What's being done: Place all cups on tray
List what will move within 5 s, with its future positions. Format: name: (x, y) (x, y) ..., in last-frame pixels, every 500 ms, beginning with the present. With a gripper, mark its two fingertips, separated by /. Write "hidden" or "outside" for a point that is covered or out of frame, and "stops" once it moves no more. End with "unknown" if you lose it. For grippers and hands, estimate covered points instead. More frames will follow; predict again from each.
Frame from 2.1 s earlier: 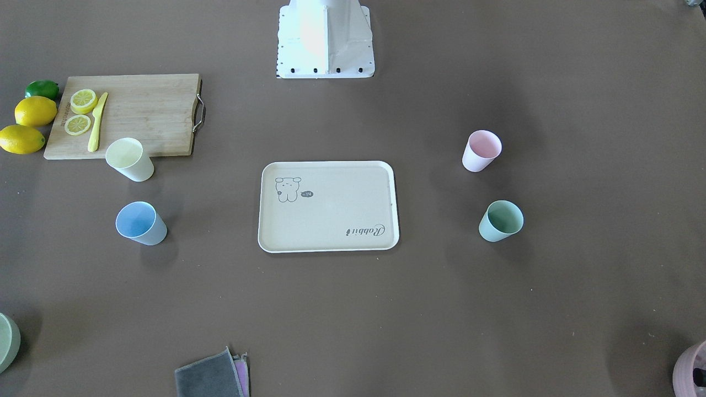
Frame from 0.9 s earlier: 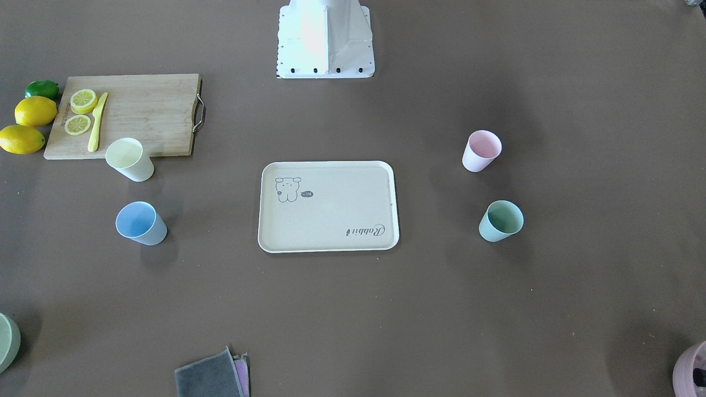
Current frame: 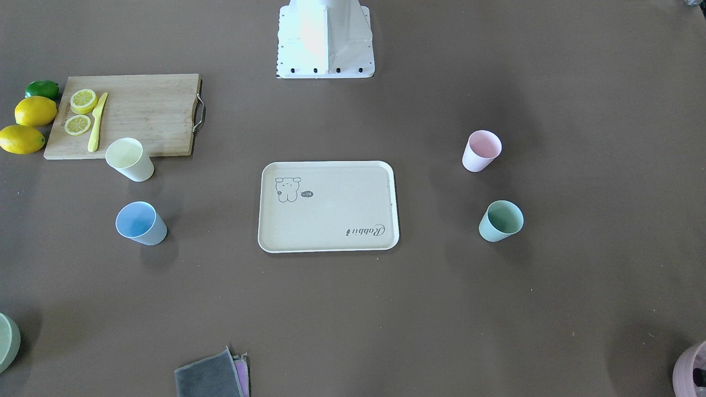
robot's left gripper: outside outside outside outside outside outside outside/(670, 151) (651, 158)/(614, 157) (635, 155)/(597, 154) stops
robot's right gripper: outside outside outside outside outside outside outside (67, 156)/(23, 162) (110, 165)/(68, 171) (128, 158)/(88, 165) (130, 152)/(96, 158)

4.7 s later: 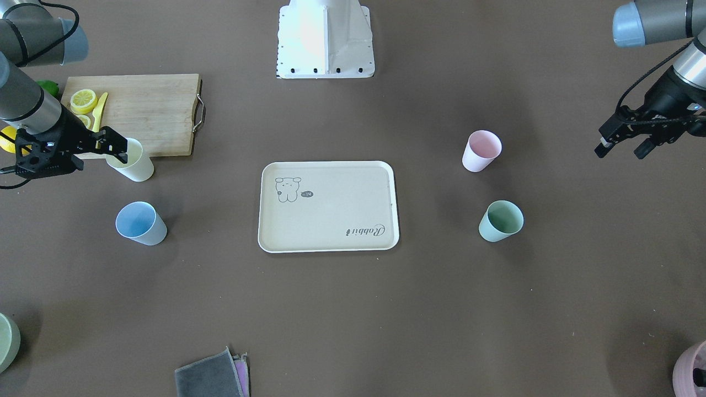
cream cup: (130, 160) (130, 160) (140, 157) (157, 156) (181, 158) (216, 159) (246, 162) (270, 167) (287, 171) stops
pink cup: (481, 151) (481, 151) (481, 151) (481, 151) (481, 151) (481, 151) (477, 153) (469, 156) (458, 159) (435, 163) (398, 171)
robot's left gripper: (634, 155)/(596, 154) (629, 155)/(592, 153) (607, 157)/(570, 156) (571, 160)/(535, 159) (530, 154)/(496, 153) (512, 150)/(483, 148) (491, 149)/(488, 149) (492, 153)/(491, 153) (470, 159)/(469, 159) (451, 162)/(450, 162) (407, 169)/(406, 169)
robot's right gripper: (130, 154)/(90, 161) (127, 154)/(105, 158) (125, 156)/(124, 156) (144, 157)/(143, 157) (177, 159)/(175, 159) (207, 158)/(205, 158) (230, 160)/(229, 161) (263, 169)/(261, 169) (272, 169)/(270, 170) (282, 172)/(267, 174) (265, 180)/(224, 186)

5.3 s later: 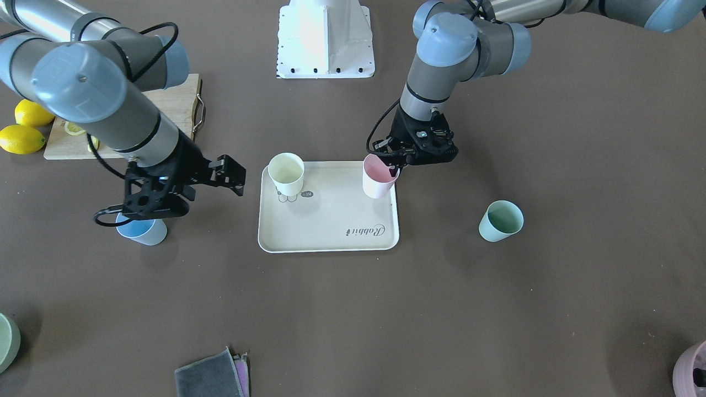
blue cup: (141, 223) (141, 223) (141, 223) (141, 223) (147, 220) (158, 215) (183, 212) (216, 210) (250, 209) (268, 208) (279, 210)
robot's left gripper: (391, 175)/(390, 176) (384, 175)/(383, 175) (382, 170)/(381, 170) (395, 160)/(368, 163) (409, 155)/(369, 158) (441, 165)/(399, 166) (516, 187)/(472, 185) (550, 220)/(508, 216) (548, 226)/(512, 222) (526, 224)/(506, 223) (504, 220)/(503, 220)
robot's right gripper: (230, 194)/(186, 198) (165, 211)/(119, 213) (144, 214)/(97, 217) (142, 213)/(97, 217) (143, 220)/(114, 224) (146, 219)/(145, 220) (176, 214)/(175, 214) (228, 203)/(226, 204) (243, 210)/(241, 210) (257, 209)/(255, 210) (267, 214)/(265, 215)

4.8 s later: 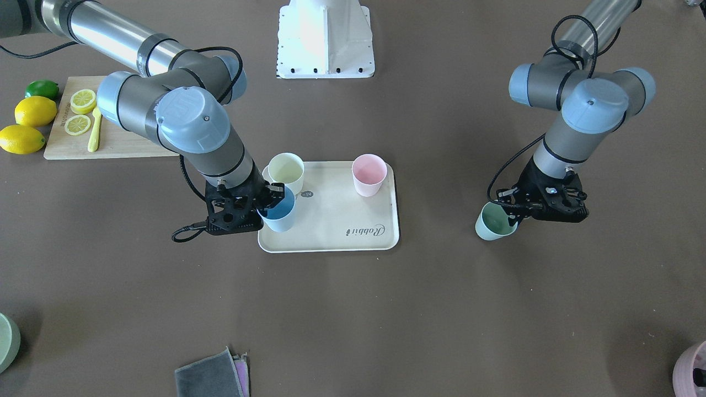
blue cup: (277, 208) (282, 213) (287, 219) stops
green cup: (496, 221) (470, 216) (443, 210) (418, 206) (404, 202) (395, 207) (386, 213) (378, 217) stops
robot's left gripper: (511, 222)/(510, 222) (490, 218)/(489, 218) (467, 217)/(466, 217) (431, 206)/(430, 206) (403, 206)/(402, 206) (390, 215)/(389, 215) (407, 210)/(378, 211) (486, 209)/(442, 205) (647, 206)/(597, 201) outside/(702, 189) outside
robot's right gripper: (264, 211)/(262, 211) (272, 220)/(270, 221) (279, 223)/(275, 223) (277, 229)/(247, 232) (242, 240)/(196, 245) (198, 247)/(151, 251) (142, 255)/(92, 262) (80, 253)/(30, 258) (32, 254)/outside outside outside

